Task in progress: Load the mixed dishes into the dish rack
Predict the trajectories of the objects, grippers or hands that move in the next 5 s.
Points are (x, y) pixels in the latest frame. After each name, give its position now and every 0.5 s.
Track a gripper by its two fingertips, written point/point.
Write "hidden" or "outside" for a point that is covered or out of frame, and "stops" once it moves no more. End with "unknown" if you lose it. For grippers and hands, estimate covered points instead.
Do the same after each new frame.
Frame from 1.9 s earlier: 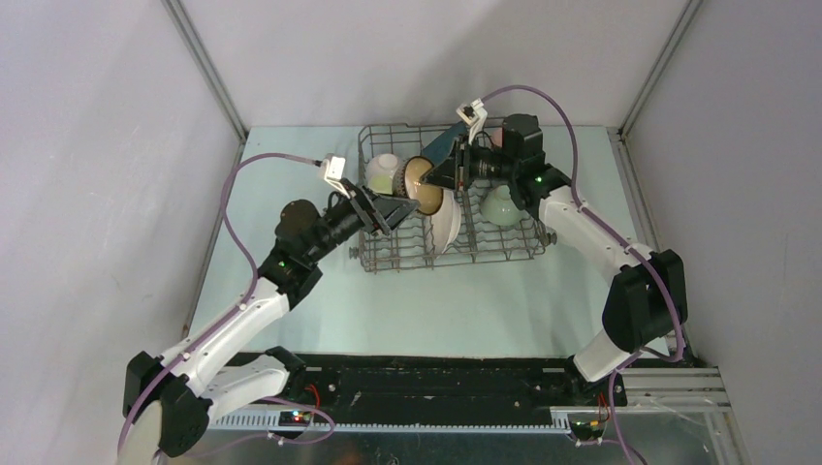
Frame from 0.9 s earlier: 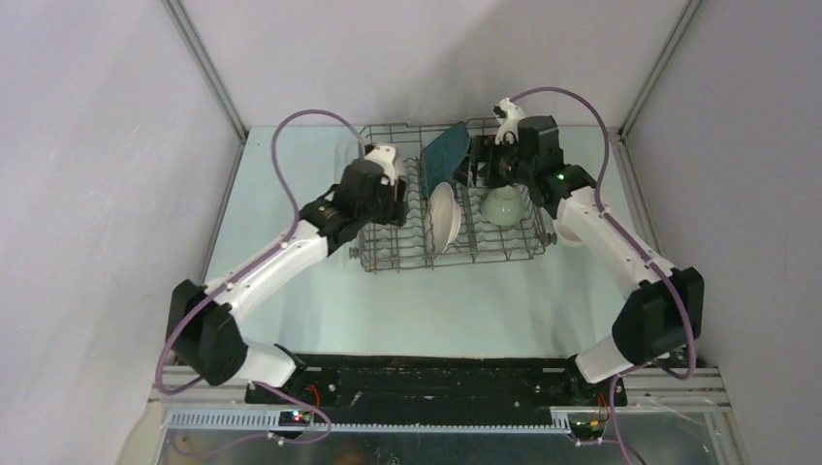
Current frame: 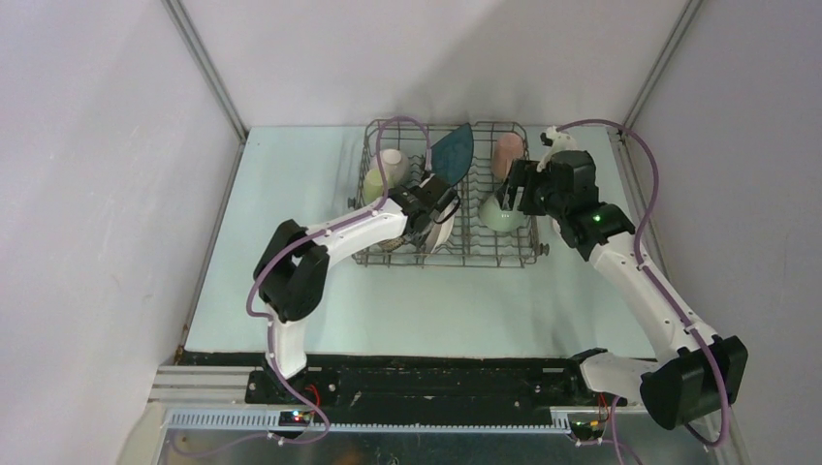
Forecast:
white bowl: (570, 227) (570, 227) (570, 227) (570, 227) (570, 227) (570, 227) (570, 230) (572, 228) (582, 215) (547, 202) (499, 221)
robot's left gripper: (386, 222)/(407, 235) (380, 223)/(404, 238) (380, 225)/(411, 242) (379, 218)/(415, 227) (380, 229)/(412, 235) (375, 230)/(408, 235) (377, 231)/(409, 236) (378, 231)/(410, 236) (379, 232)/(411, 237) (401, 225)/(429, 235) (436, 205)/(460, 213)
robot's right gripper: (499, 193)/(527, 194) (501, 194)/(529, 197) (503, 193)/(532, 196) (554, 210)/(571, 220) (574, 227)/(584, 241) (575, 228)/(582, 241) (583, 222)/(593, 239) (576, 249)/(583, 259) (597, 237)/(597, 238) (557, 206)/(557, 206) (510, 227)/(510, 227)

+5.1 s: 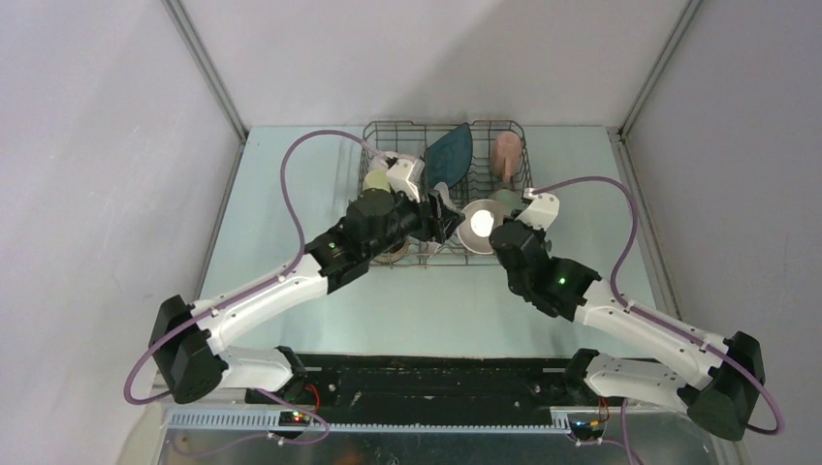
white bowl: (484, 226) (477, 227) (465, 229) (453, 213) (458, 208) (459, 208) (476, 202) (499, 202) (500, 224) (509, 236) (508, 239)
robot's left gripper: (439, 207)/(463, 215) (444, 214)/(464, 221) (448, 217)/(448, 217) (441, 206)/(441, 206) (449, 203)/(449, 203) (447, 204)/(447, 204) (432, 200)/(446, 202) (384, 202)/(410, 203) (332, 230)/(362, 223) stops
robot's right gripper: (509, 227)/(509, 227) (501, 227)/(501, 227) (468, 224)/(505, 224) (479, 212)/(504, 205) (458, 221)/(475, 212) (462, 219)/(474, 214) (469, 215)/(484, 214) (488, 202)/(511, 201) (486, 222)/(508, 213) (499, 239)/(518, 227) (487, 232)/(520, 219)

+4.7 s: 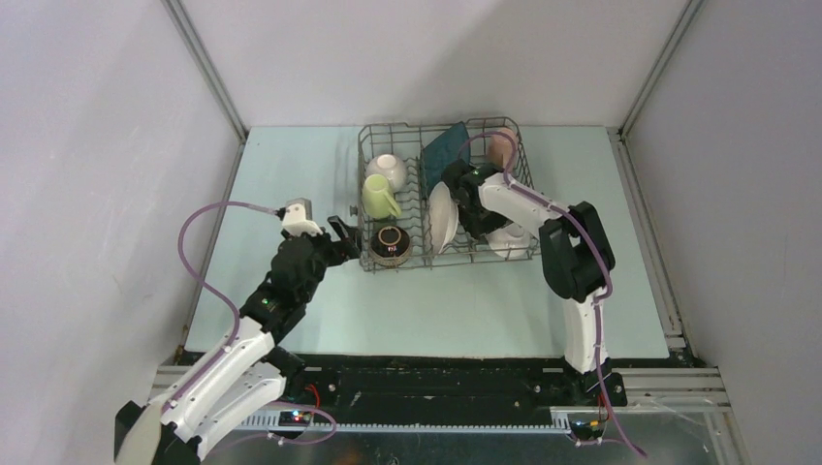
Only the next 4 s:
robot's left gripper: (329, 233)/(359, 227) (329, 232)/(359, 226) (321, 238)/(352, 232) (309, 241)/(340, 232) (310, 244)/(343, 236) (292, 243)/(329, 236) (263, 248)/(296, 236) (264, 232)/(295, 222) (265, 236)/(300, 227)
robot's right gripper: (489, 240)/(519, 224) (492, 210)/(530, 202) (553, 203)/(592, 214) (574, 228)/(609, 243) (554, 219)/(590, 225) stops

